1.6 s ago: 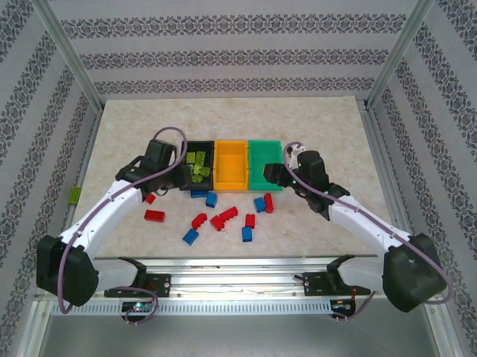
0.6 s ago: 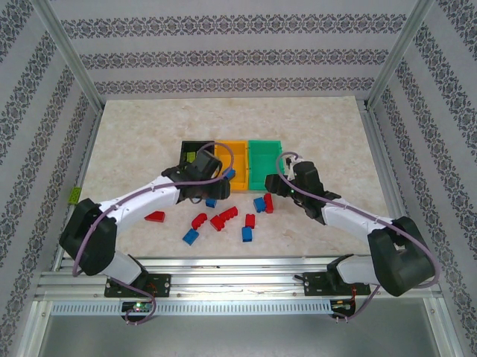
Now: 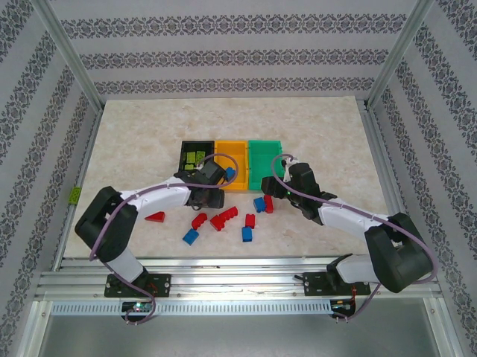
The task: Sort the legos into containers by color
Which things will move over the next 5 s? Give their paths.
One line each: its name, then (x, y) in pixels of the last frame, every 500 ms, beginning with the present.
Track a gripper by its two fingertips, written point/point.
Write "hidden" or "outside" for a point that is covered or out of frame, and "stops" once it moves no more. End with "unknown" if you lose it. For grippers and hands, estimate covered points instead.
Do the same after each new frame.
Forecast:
small blue lego brick: hidden hidden hidden (230, 198) (233, 208) hidden hidden hidden hidden hidden (225, 166)
robot's left gripper: (202, 199)/(218, 200) (204, 198)/(216, 200) (211, 195)/(220, 196) (224, 175)/(235, 175) (227, 178)/(242, 179) (223, 203)/(241, 207) (225, 206)/(235, 208) (227, 175)/(238, 177) (218, 167)/(237, 170) (199, 196)/(218, 199) (196, 212)/(214, 213)
robot's right gripper: (264, 181)/(278, 181) (264, 181)/(278, 181) (264, 181)/(278, 181) (263, 180)/(278, 181) (263, 180)/(278, 180) (263, 180)/(277, 181) (264, 180)/(278, 180) (264, 180)/(278, 180) (263, 180)/(277, 181) (251, 198)/(264, 196) (248, 197)/(262, 194)

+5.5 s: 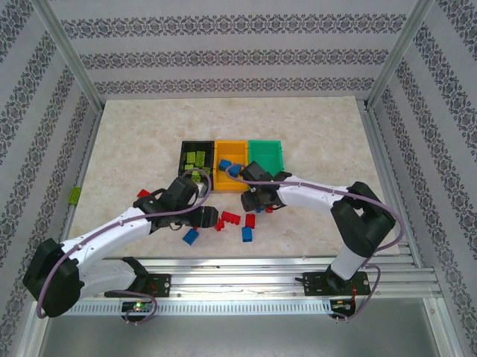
small blue lego brick: (259, 205) (258, 205) hidden (239, 161) (239, 161) (239, 161) (239, 161) (239, 161) (239, 161) hidden (239, 161)
small blue lego brick: (247, 234) (247, 234) (247, 234) (247, 234) hidden hidden hidden hidden hidden hidden (224, 161)
robot's left gripper: (198, 216)/(215, 218) (198, 214)/(215, 216) (192, 216)/(210, 218) (181, 229)/(200, 228) (179, 233)/(197, 230) (181, 233)/(199, 231) (182, 233)/(200, 231) (182, 233)/(200, 231) (182, 232)/(200, 230) (186, 235)/(202, 233) (185, 236)/(202, 233)
robot's right gripper: (248, 203)/(262, 199) (252, 202)/(260, 200) (232, 166)/(240, 164) (231, 166)/(243, 164) (244, 204)/(256, 200) (244, 236)/(257, 231) (241, 236)/(254, 232) (238, 232)/(246, 230) (232, 212)/(239, 209) (232, 169)/(239, 168) (226, 166)/(240, 164)

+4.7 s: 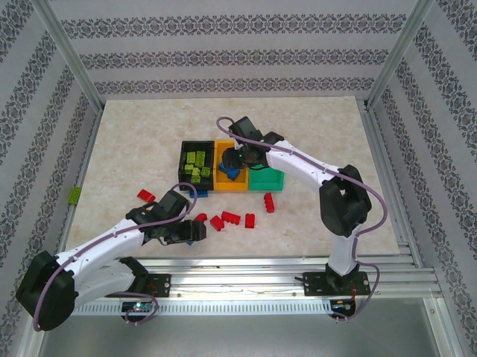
black bin: (197, 165) (197, 165) (197, 165) (197, 165) (197, 165) (197, 165) (197, 165) (197, 165) (197, 162) (197, 158) (196, 154)
yellow bin: (231, 165) (231, 165) (231, 165) (231, 165) (231, 165) (231, 165) (231, 165) (231, 165) (231, 160) (230, 155) (229, 153)
green bin: (265, 165) (265, 165) (265, 165) (265, 165) (265, 165) (265, 165) (265, 165) (265, 165) (265, 160) (265, 153) (263, 152)
small blue lego brick: hidden (239, 161) (239, 161) (239, 161) (239, 161) (239, 161) (239, 161) (239, 161) hidden (238, 152) (237, 150)
small blue lego brick: hidden (224, 161) (224, 161) (224, 161) (224, 161) (224, 161) hidden (224, 161) (222, 156) hidden (221, 149)
small blue lego brick: (191, 237) (191, 237) (191, 237) (190, 239) (192, 235) (211, 201) (226, 174) (224, 174) (222, 171) hidden hidden
robot's left gripper: (186, 237)/(203, 235) (184, 235)/(201, 233) (181, 238)/(199, 235) (178, 237)/(195, 235) (186, 236)/(194, 236) (203, 207)/(211, 207) (226, 163)/(238, 164) (208, 178)/(224, 180) (175, 199)/(191, 197) (170, 213)/(186, 209) (169, 216)/(185, 213)
robot's right gripper: (227, 162)/(239, 161) (234, 176)/(247, 174) (235, 181)/(247, 179) (236, 182)/(247, 180) (241, 183)/(252, 181) (247, 183)/(258, 182) (256, 193)/(268, 192) (235, 203)/(246, 201) (218, 195)/(229, 194) (203, 187)/(215, 185) (197, 190)/(210, 185)

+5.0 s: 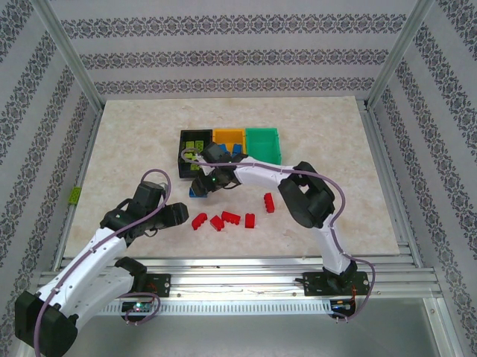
long blue lego brick: (198, 193) hidden (197, 195) (215, 168) (233, 162) stops
long red lego brick: hidden hidden hidden hidden hidden hidden hidden hidden (149, 194) (156, 187) (207, 157)
robot's left gripper: (169, 216)/(185, 213) (171, 217)/(186, 214) (170, 218)/(186, 214) (170, 219)/(185, 215) (170, 223)/(185, 219) (157, 221)/(172, 214) (138, 211)/(152, 200) (137, 199)/(149, 187) (142, 202)/(151, 194) (147, 193)/(153, 187) (199, 154)/(206, 150)
robot's right gripper: (197, 190)/(210, 185) (194, 199)/(206, 192) (197, 199)/(204, 194) (207, 183)/(213, 180) (226, 151)/(238, 152) (235, 174)/(247, 173) (246, 181)/(259, 179) (254, 185)/(267, 182) (257, 187)/(270, 183) (259, 186)/(273, 184) (277, 185)/(290, 186)

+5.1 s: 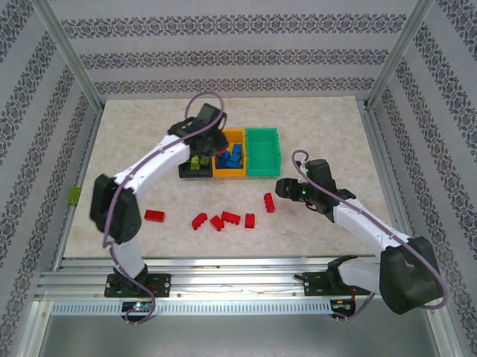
long red lego brick: (219, 150) (263, 150) (262, 147) (260, 144) stops
long red lego brick: (268, 202) (268, 202) (268, 202) (268, 202) (269, 171) (263, 150) (255, 153) stops
long red lego brick: (154, 216) (154, 216) (154, 216) (154, 216) hidden hidden hidden hidden (155, 215) (155, 215) (164, 202)
robot's left gripper: (214, 148)/(221, 144) (250, 141)/(265, 136) (238, 148)/(256, 145) (213, 169)/(233, 167) (186, 206)/(206, 202) (162, 222)/(183, 212) (147, 234)/(165, 216) (148, 234)/(161, 213) (155, 223)/(164, 205) (153, 220)/(159, 207) (159, 212)/(163, 206)
robot's right gripper: (278, 186)/(290, 188) (277, 197)/(290, 198) (266, 208)/(279, 208) (266, 206)/(274, 206) (262, 183)/(268, 183) (265, 148)/(274, 149) (269, 159)/(280, 160) (275, 163)/(287, 163) (279, 169)/(290, 168) (280, 169)/(292, 168) (278, 177)/(289, 175)

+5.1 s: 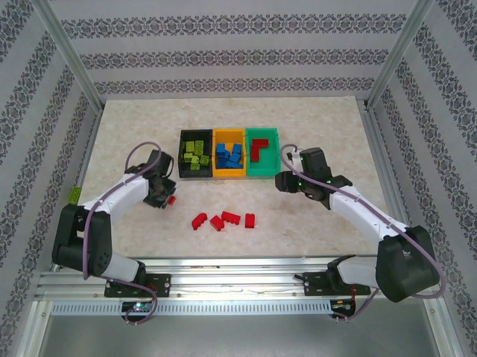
long red lego brick: (166, 198) (233, 150) (268, 154) (268, 158) (268, 158) (268, 158) hidden (268, 158) stops
small red lego brick: (250, 221) (250, 221) (250, 221) (250, 221) hidden hidden hidden (261, 156) hidden hidden hidden
robot's left gripper: (165, 201)/(169, 195) (228, 150)/(234, 145) (249, 152)/(263, 144) (221, 159)/(240, 153) (183, 193)/(208, 186) (170, 200)/(194, 191) (175, 202)/(197, 193) (181, 217)/(199, 205) (183, 216)/(204, 206) (189, 218)/(209, 216) (193, 222)/(208, 222)
robot's right gripper: (278, 179)/(289, 178) (280, 188)/(291, 188) (279, 193)/(290, 193) (255, 213)/(267, 211) (244, 222)/(257, 218) (245, 220)/(253, 218) (255, 184)/(262, 184) (258, 149)/(268, 150) (260, 161)/(271, 162) (263, 176)/(274, 175) (265, 179)/(277, 178)

